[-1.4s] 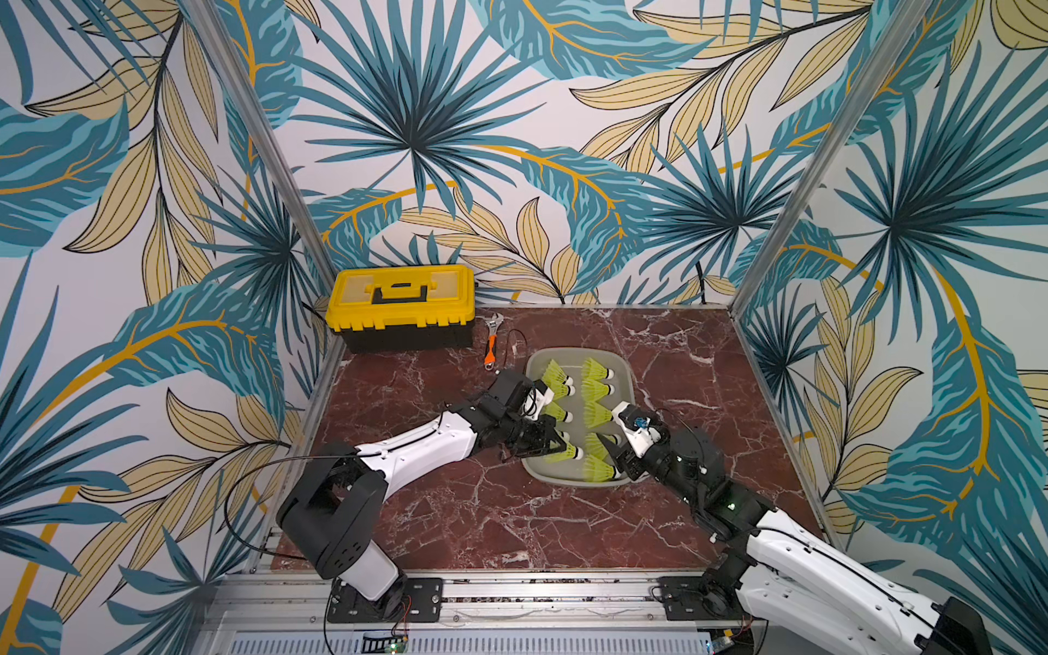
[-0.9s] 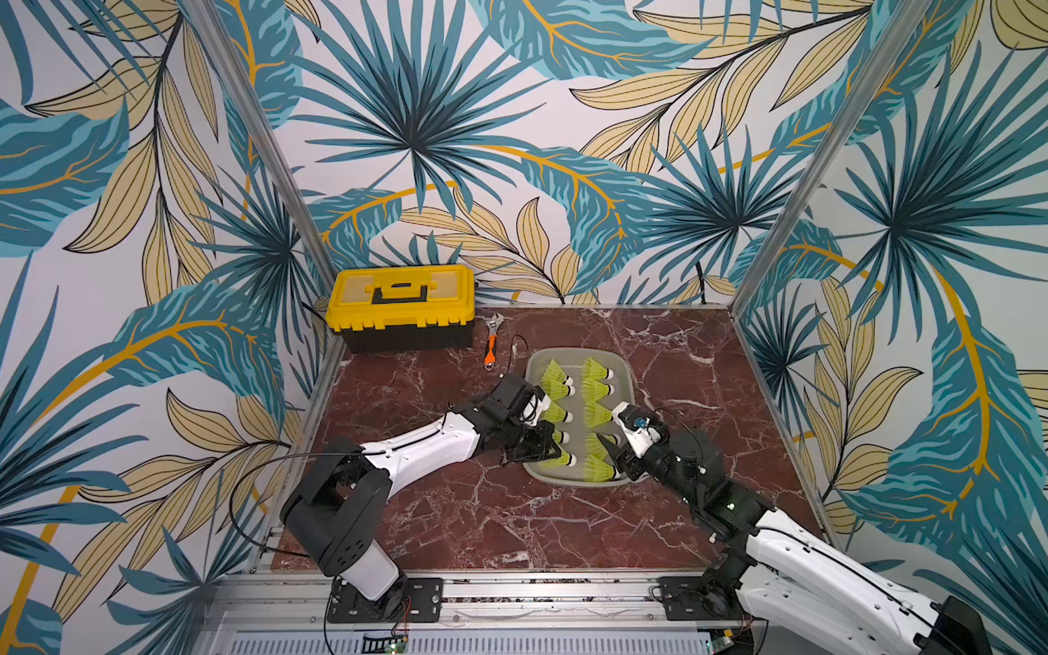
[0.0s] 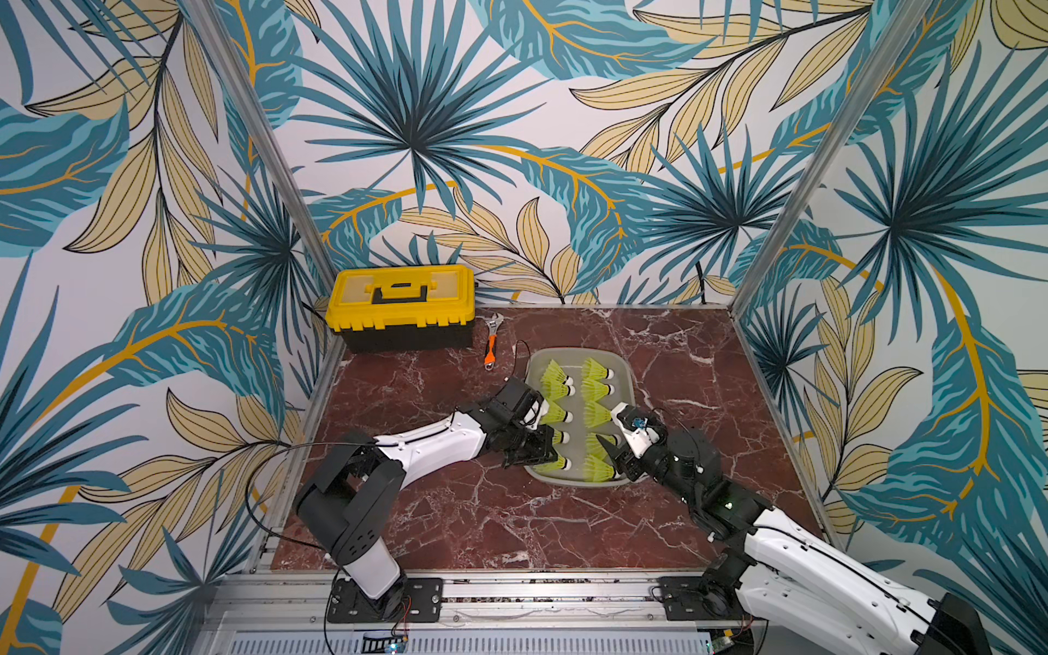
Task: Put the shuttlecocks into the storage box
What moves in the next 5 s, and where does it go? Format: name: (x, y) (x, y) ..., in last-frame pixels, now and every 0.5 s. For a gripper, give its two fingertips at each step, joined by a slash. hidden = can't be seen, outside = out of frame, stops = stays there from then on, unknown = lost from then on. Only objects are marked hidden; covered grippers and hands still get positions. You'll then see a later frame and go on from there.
robot's left gripper: (557, 459)/(557, 459) (550, 462)/(559, 460) (542, 461)/(559, 459) (521, 437)/(542, 438) (443, 402)/(480, 400) (383, 410)/(430, 402) (370, 412)/(416, 404) (374, 401)/(417, 395) (376, 392)/(419, 388) (391, 392)/(431, 391) (392, 391)/(432, 391)
robot's right gripper: (597, 435)/(620, 413) (597, 436)/(620, 414) (598, 436)/(621, 414) (610, 426)/(637, 409) (641, 410)/(677, 404) (667, 404)/(705, 405) (671, 395)/(707, 400) (665, 388)/(699, 390) stops

